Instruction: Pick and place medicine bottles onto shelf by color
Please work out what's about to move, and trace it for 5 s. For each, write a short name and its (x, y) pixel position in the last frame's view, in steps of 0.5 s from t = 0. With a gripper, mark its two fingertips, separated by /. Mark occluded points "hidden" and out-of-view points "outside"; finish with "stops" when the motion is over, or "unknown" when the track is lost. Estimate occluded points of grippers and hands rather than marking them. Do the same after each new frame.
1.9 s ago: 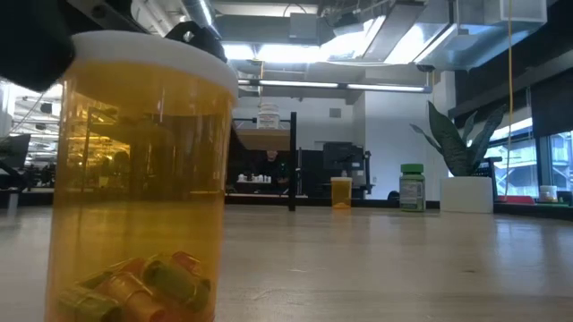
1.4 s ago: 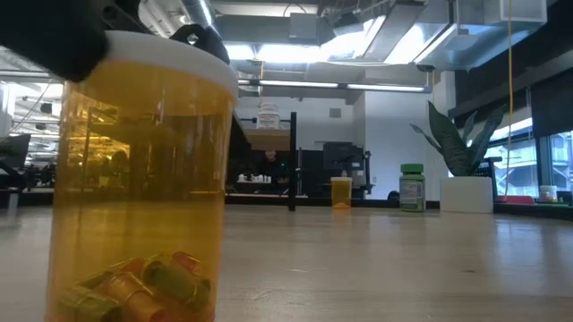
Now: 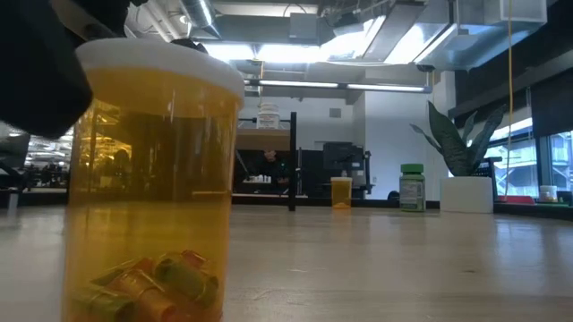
amber pill bottle with white cap: (152, 198) (163, 181) (173, 163) (198, 74) (209, 28) (194, 40) (174, 70) (162, 88) (164, 92) (168, 98) (169, 101)
robot's left gripper: (249, 179)/(111, 116) (252, 166)/(150, 99) (246, 160)/(182, 112) (264, 56)/outside (246, 8)/outside (207, 46)/(213, 27) (173, 80)/(186, 75) (160, 88)/(175, 87) (166, 88)/(181, 85) (171, 99)/(186, 96) (170, 99)/(186, 97)

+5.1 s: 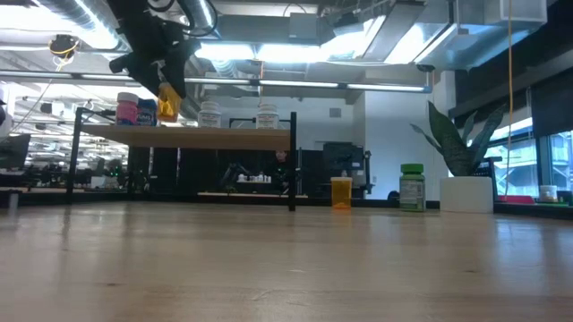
robot's left gripper: (170, 99)/(186, 97) (170, 99)/(186, 97) (165, 102)/(181, 99) (165, 101)/(181, 99) (164, 99)/(181, 97) (164, 104)/(181, 103) (165, 108)/(183, 107) (162, 108)/(186, 106) (165, 88)/(188, 83) (181, 55)/(193, 47) (187, 34)/(181, 26)

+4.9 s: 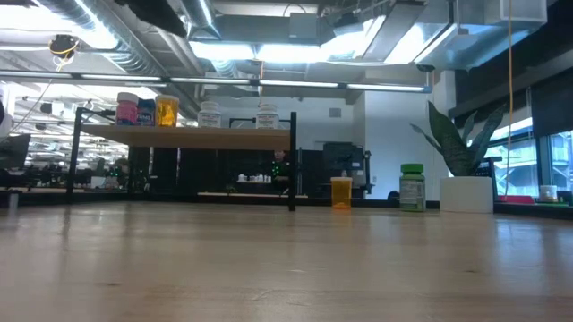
robot's left gripper: (190, 34)/(186, 27) (186, 31)/(177, 21) (185, 32)/(177, 22) (185, 33)/(178, 20) (193, 36)/(187, 26) (208, 36)/(204, 31) stops
robot's right gripper: outside outside (347, 70)/(365, 71) (378, 102)/(394, 101) (385, 107)/(400, 107) (402, 128)/(414, 126) (397, 129)/(407, 128) (396, 129)/(406, 128) (393, 129)/(404, 128) (396, 129)/(409, 127) (400, 153)/(410, 148)

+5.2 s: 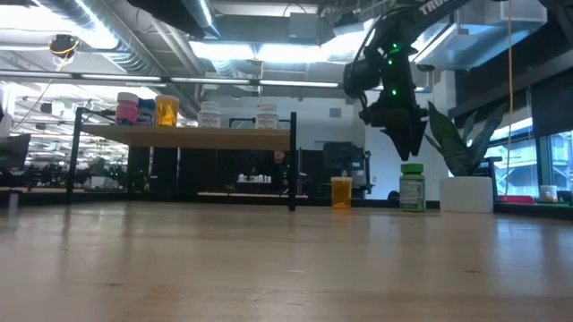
green medicine bottle: (412, 188) (412, 188) (411, 188) (410, 188) (404, 180) (388, 157) (344, 114) (298, 60) (288, 75) (292, 112) (281, 144)
robot's left gripper: (208, 34)/(205, 32) (208, 34)/(205, 32) (208, 34)/(205, 32) (208, 34)/(205, 32) (208, 34)/(205, 32) (208, 34)/(205, 32) (208, 35)/(205, 31) (207, 36)/(206, 30) (202, 30)/(202, 22) (198, 34)/(194, 26) (151, 42)/(128, 22)
robot's right gripper: (405, 160)/(415, 155) (404, 171)/(415, 167) (406, 174)/(416, 171) (404, 174)/(411, 172) (410, 168)/(411, 166) (396, 136)/(389, 138) (356, 91)/(342, 98) (301, 22)/(298, 30) (305, 45)/(302, 52) (317, 81)/(299, 89) (286, 136)/(268, 139)

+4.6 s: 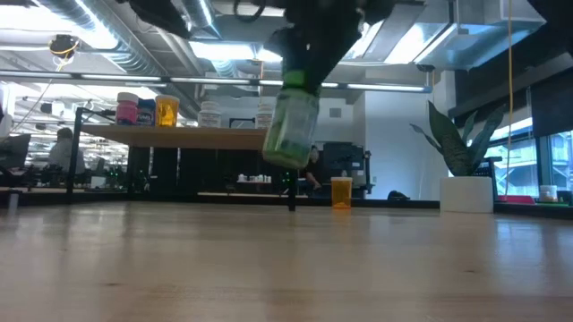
green medicine bottle: (293, 120) (278, 150) (270, 171) (266, 176) (261, 178) stops
robot's left gripper: (194, 35)/(189, 25) (146, 39)/(120, 18) (142, 34)/(112, 10) (142, 34)/(112, 11) (142, 34)/(112, 11) (142, 34)/(112, 11) (162, 37)/(138, 17) (209, 72)/(194, 56) (240, 99)/(233, 85) (245, 102)/(242, 89) (245, 114)/(246, 101)
robot's right gripper: (308, 92)/(289, 99) (281, 134)/(264, 137) (282, 146)/(266, 148) (283, 150)/(266, 149) (289, 132)/(272, 132) (305, 37)/(292, 51) outside outside outside outside outside

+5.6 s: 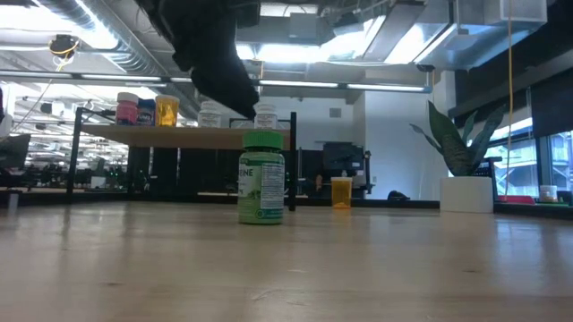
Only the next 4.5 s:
robot's left gripper: (257, 117)/(260, 104) (253, 119)/(256, 107) (255, 127)/(259, 117) (255, 138)/(260, 130) (254, 142)/(259, 136) (254, 142)/(258, 136) (264, 155)/(270, 150) stops

